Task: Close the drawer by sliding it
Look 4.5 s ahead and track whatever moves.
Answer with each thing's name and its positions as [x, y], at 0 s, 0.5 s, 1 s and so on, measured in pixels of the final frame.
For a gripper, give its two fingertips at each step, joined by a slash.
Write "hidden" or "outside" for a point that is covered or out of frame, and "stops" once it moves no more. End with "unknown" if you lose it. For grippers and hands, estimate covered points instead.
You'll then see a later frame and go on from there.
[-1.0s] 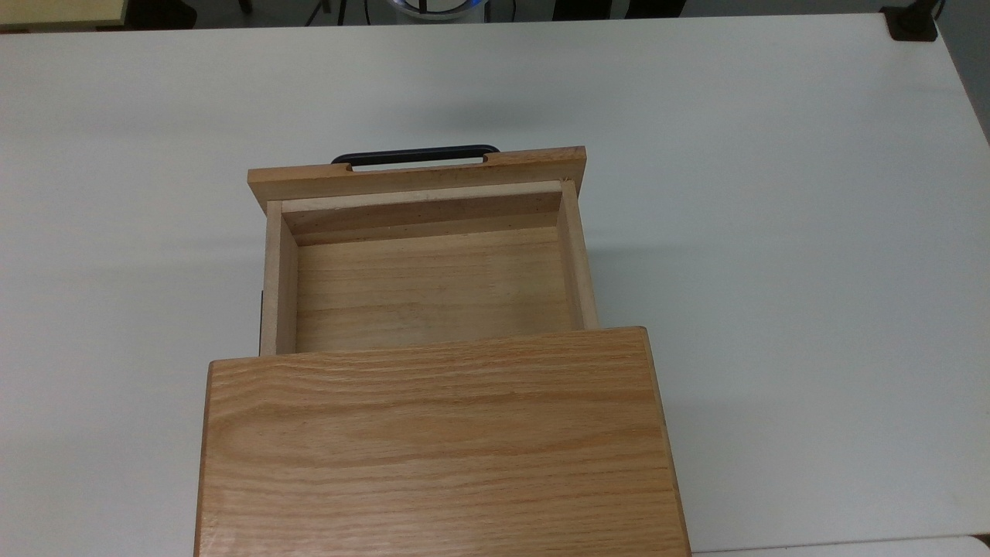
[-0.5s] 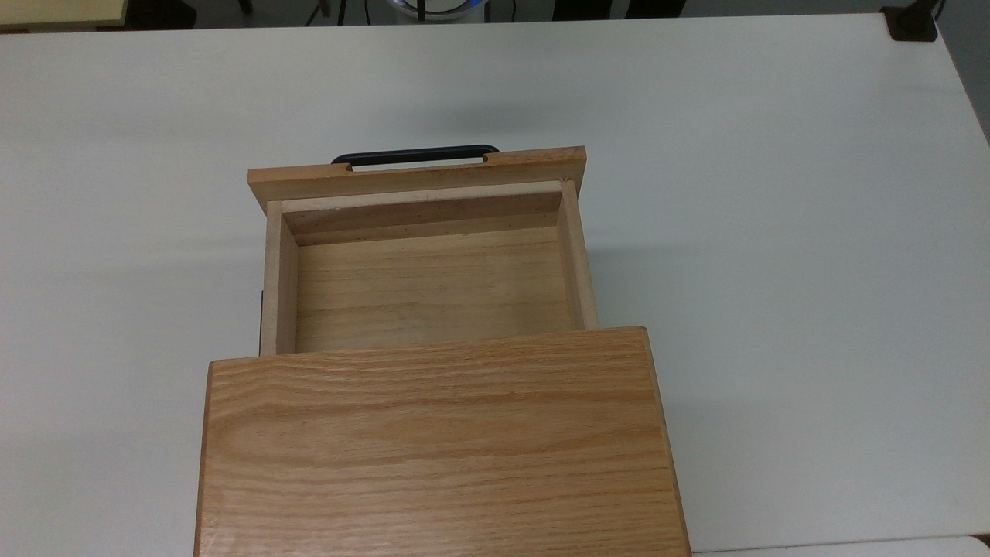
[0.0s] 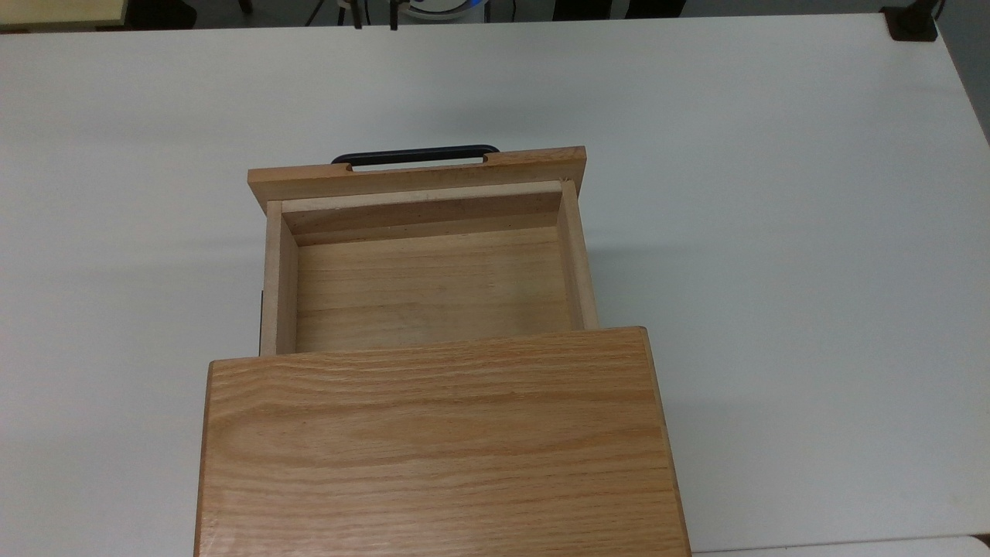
wooden drawer with black handle: [428, 294] [428, 294] [428, 294] [430, 312] [436, 396] [440, 465] [442, 492] stops
gripper: [362, 29]/[396, 30] [381, 79]/[382, 79] [387, 145]/[388, 145] [406, 197]/[406, 197] [401, 264]/[401, 264] [393, 337]/[393, 337] [389, 338]/[389, 338] [388, 262]/[389, 262] [376, 122]/[377, 123] [376, 51]/[379, 51]

